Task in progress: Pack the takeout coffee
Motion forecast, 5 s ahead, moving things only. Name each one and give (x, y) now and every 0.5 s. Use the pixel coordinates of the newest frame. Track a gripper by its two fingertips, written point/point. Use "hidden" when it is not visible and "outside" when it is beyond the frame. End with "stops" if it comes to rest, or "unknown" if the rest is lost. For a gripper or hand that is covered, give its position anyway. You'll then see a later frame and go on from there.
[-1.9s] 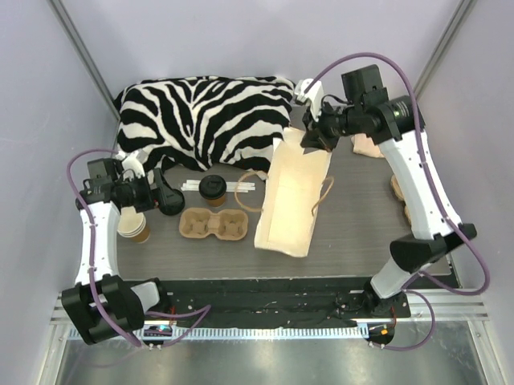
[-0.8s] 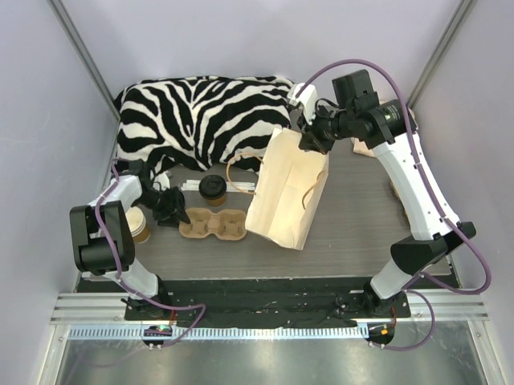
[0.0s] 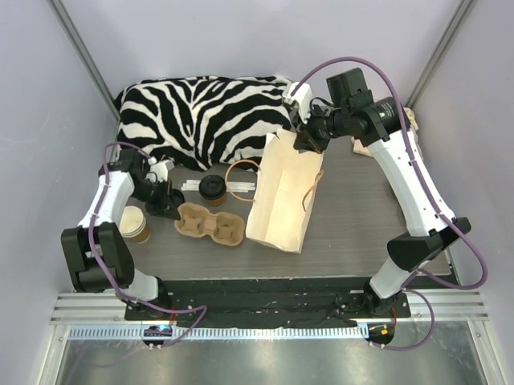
brown paper bag with handles: (285, 191) (289, 197) (285, 203) (282, 206) (280, 206) (281, 207) (289, 205) (285, 193) (290, 204) (286, 205) (294, 213)
cardboard two-cup carrier: (210, 224) (175, 165) (195, 137) (208, 131) (209, 128) (208, 75) (254, 111) (275, 166) (294, 177) (293, 191) hidden
brown coffee cup with black lid: (213, 190) (214, 175) (214, 175) (214, 175) (214, 175) (214, 175) (214, 175) (214, 175) hidden (214, 175) (214, 175)
robot's left gripper: (179, 217)/(179, 217) (153, 162)/(153, 162) (136, 141)/(136, 141) (153, 141)/(153, 141) (148, 141)/(149, 142) (168, 80)/(168, 80) (211, 118)/(212, 119) (240, 165)/(240, 165) (262, 179)/(262, 180) (271, 193)/(271, 193) (284, 213)/(284, 214)
robot's right gripper: (295, 145)/(295, 145) (298, 147)/(298, 147) (293, 156)/(293, 156) (285, 157)/(285, 156) (285, 155)/(285, 155) (296, 152)/(296, 152) (311, 153)/(311, 153) (305, 142)/(305, 142) (290, 153)/(290, 153) (288, 152)/(288, 152) (286, 154)/(286, 154)

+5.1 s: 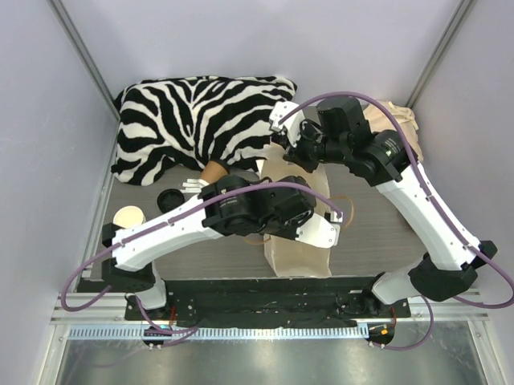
brown paper bag with handles: (296, 214) (296, 209) (298, 209) (293, 207) (280, 221) (289, 232) (284, 224) (294, 201) (301, 188) stops
cardboard two-cup carrier: hidden (289, 217) (289, 218) (285, 220) (280, 233) (284, 237) (283, 222) (299, 209) hidden hidden hidden
robot's left gripper: (284, 215)/(284, 215) (282, 216)/(282, 216) (282, 215)/(282, 215) (286, 192)/(283, 211) (264, 189)/(263, 215) (290, 200)/(288, 231) (266, 162)/(279, 200) (193, 145)/(219, 154) (200, 166)/(222, 175) (204, 171)/(224, 181) (204, 175)/(222, 184)
robot's right gripper: (285, 155)/(285, 155) (287, 156)/(287, 156) (289, 158)/(289, 158) (288, 155)/(288, 155) (288, 168)/(288, 168) (308, 179)/(308, 179) (304, 171)/(304, 171) (334, 158)/(334, 158) (333, 153)/(349, 140) (332, 132)/(361, 113) (334, 109)/(368, 90)

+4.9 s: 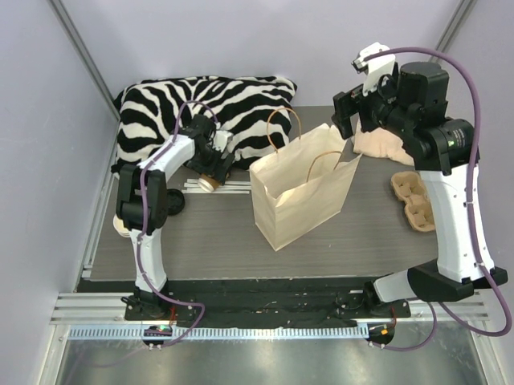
brown coffee cup with black lid: (214, 175) (213, 171) (203, 174) (198, 178) (197, 184) (196, 189) (196, 191) (197, 188) (201, 161) (275, 95) (313, 105)
robot's left gripper: (204, 174)/(224, 184) (204, 170)/(221, 178) (193, 155)/(209, 172) (193, 187)/(204, 214) (193, 188)/(205, 212) (192, 184)/(205, 207) (192, 184)/(205, 207) (190, 182)/(204, 204) (183, 190)/(204, 215) (192, 166)/(214, 174) (242, 119)/(262, 125)
robot's right gripper: (334, 117)/(367, 98) (331, 100)/(365, 82) (294, 88)/(314, 75) (236, 147)/(243, 130) (219, 186)/(224, 168) (203, 203)/(207, 185) (197, 202)/(201, 188) (198, 191)/(198, 190) (205, 170)/(205, 169) (283, 102)/(284, 102) (324, 111)/(325, 111)

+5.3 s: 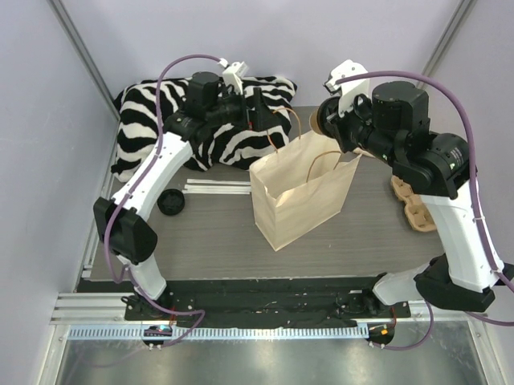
brown paper bag with handles: (302, 187) (301, 189) (289, 202) (286, 217) (289, 216) (283, 212) (283, 212) (289, 216) (293, 216) (294, 213) (292, 212)
cardboard two-cup carrier: hidden hidden (294, 202) (285, 216) (284, 218) (282, 215) (279, 214) (283, 214) (287, 213) (286, 211) (285, 208)
brown coffee cup with black lid: (327, 119) (316, 153) (313, 176) (305, 193) (307, 209) (301, 204) (301, 202) (306, 204) (305, 208) (308, 203) (306, 201)
robot's left gripper: (261, 118)/(281, 121) (281, 131)/(281, 131) (285, 149)/(285, 149) (282, 173)/(282, 173) (280, 177)/(281, 179) (268, 183)/(281, 207) (276, 190)/(279, 197) (277, 201)/(277, 201) (282, 204)/(282, 205) (282, 203)/(282, 204) (279, 198)/(280, 198)
robot's right gripper: (329, 123)/(329, 123) (317, 155)/(317, 155) (316, 178)/(316, 178) (306, 197)/(306, 196) (313, 215)/(313, 215) (306, 209)/(306, 209) (305, 206)/(306, 206) (311, 206)/(311, 205) (308, 213)/(309, 213) stops

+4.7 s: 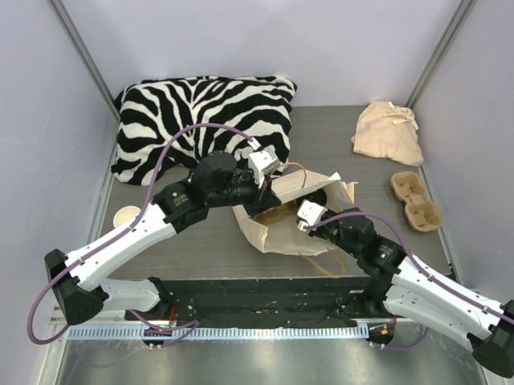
brown paper bag with handles: (293, 213) (291, 212) (287, 205) (284, 202) (282, 193) (280, 184) (280, 193) (281, 205) (283, 205) (285, 205) (287, 207)
cardboard two-cup carrier: (285, 209) (284, 207) (282, 205) (281, 201) (279, 195) (278, 189) (278, 195) (280, 203) (281, 204) stops
brown coffee cup with black lid: (309, 200) (304, 201) (300, 196) (297, 195) (296, 188) (293, 180) (290, 187) (289, 199) (286, 205) (283, 208) (279, 206)
robot's left gripper: (280, 200)/(281, 201) (279, 198)/(279, 198) (277, 191)/(278, 191) (274, 185)/(274, 185) (271, 182)/(271, 182) (269, 175)/(269, 175) (269, 175)/(269, 175) (268, 183)/(268, 183) (272, 194)/(272, 194) (276, 190)/(276, 190) (278, 190)/(278, 190)
robot's right gripper: (307, 210)/(307, 209) (303, 214)/(303, 213) (297, 205)/(297, 205) (295, 207)/(295, 207) (292, 197)/(293, 196) (290, 189)/(290, 189) (294, 199)/(294, 198) (297, 204)/(297, 204) (295, 215)/(295, 215) (292, 216)/(292, 216) (287, 209)/(287, 209)

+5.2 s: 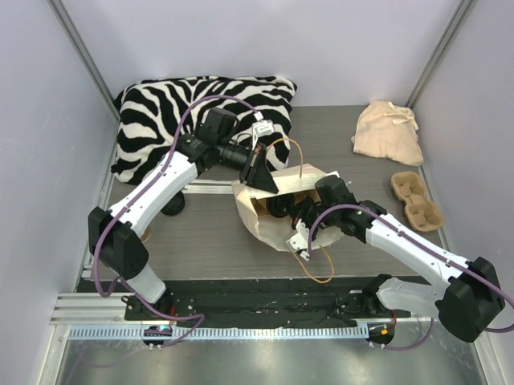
brown paper bag with handles: (288, 208) (288, 204) (288, 195) (288, 187) (285, 182) (287, 179) (297, 192) (299, 214) (301, 218) (298, 205) (299, 201)
cardboard two-cup carrier: (285, 203) (284, 200) hidden hidden hidden hidden hidden (302, 216) (300, 214) (302, 204) (307, 201)
brown coffee cup with black lid: (278, 205) (273, 202) (273, 191) (271, 183) (271, 176) (273, 173) (288, 187) (294, 211) (292, 215) (292, 204) (293, 197)
white paper-wrapped straws: (219, 187) (219, 187) (219, 186) (220, 180) (222, 172) (222, 171) (222, 172) (222, 172) hidden hidden (222, 172)
robot's left gripper: (279, 190)/(279, 191) (279, 189)/(279, 189) (278, 178)/(278, 178) (277, 171)/(277, 171) (276, 170)/(276, 170) (278, 168)/(278, 168) (285, 181)/(285, 181) (281, 198)/(281, 198) (282, 204)/(282, 204) (283, 191)/(283, 190) (279, 182)/(286, 171)
robot's right gripper: (287, 212)/(287, 211) (282, 209)/(282, 209) (282, 198)/(281, 198) (281, 192)/(281, 192) (277, 181)/(277, 181) (282, 178)/(282, 178) (297, 190)/(297, 189) (308, 215)/(307, 215) (302, 220)/(302, 220) (301, 209)/(301, 208) (308, 212)/(307, 212)

